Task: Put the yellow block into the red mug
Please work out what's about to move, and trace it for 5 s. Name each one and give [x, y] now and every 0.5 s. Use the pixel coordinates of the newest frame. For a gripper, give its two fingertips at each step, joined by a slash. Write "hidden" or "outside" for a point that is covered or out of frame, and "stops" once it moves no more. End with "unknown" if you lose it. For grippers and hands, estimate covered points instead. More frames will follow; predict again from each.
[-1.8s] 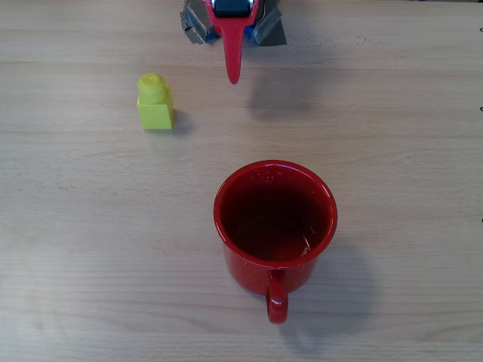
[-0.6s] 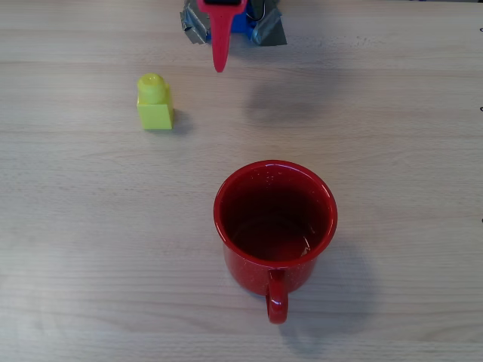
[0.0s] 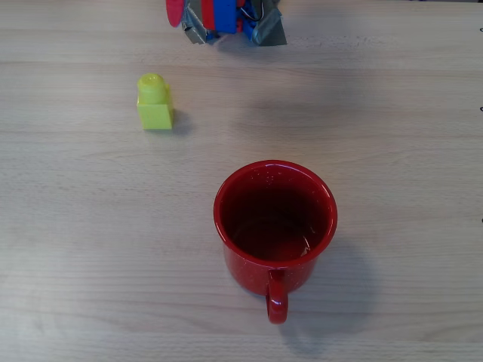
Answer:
yellow block: [155, 103] [155, 103] [155, 103] [155, 103] [155, 103] [155, 103] [155, 101] [156, 95] [154, 81] [146, 53] [158, 31]
red and blue gripper: [174, 26]/[175, 26] [153, 11]/[155, 11] [131, 61]/[152, 22] [137, 92]/[155, 49] [143, 120]/[157, 73] [144, 134]/[157, 86] [147, 132]/[158, 89] [151, 115]/[158, 89] [147, 101]/[154, 75] [138, 74]/[147, 48] [152, 54]/[160, 27]

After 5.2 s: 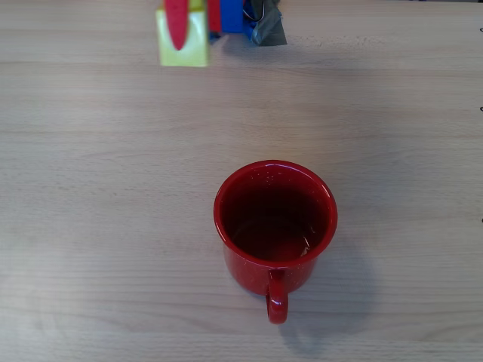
yellow block: [183, 27] [287, 18] [299, 125] [271, 186] [264, 207] [267, 252] stops
red and blue gripper: [179, 49]/[183, 23] [288, 33]/[282, 9] [299, 152]/[291, 113] [268, 213]/[268, 175] [262, 227]/[262, 186] [266, 246]/[264, 189] [265, 231]/[263, 190] [263, 179]/[264, 173] [262, 115]/[260, 115] [230, 9]/[230, 13] outside

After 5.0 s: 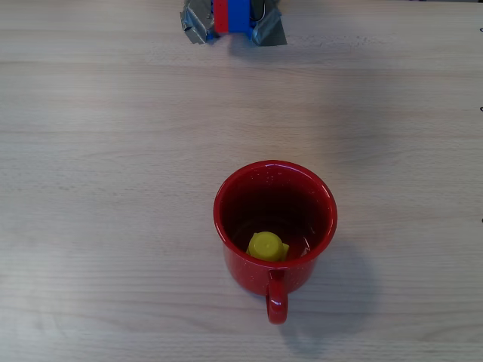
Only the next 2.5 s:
red and blue gripper: outside [232, 18]/[232, 22] [232, 72]/[232, 74] [232, 86]/[232, 87] stops

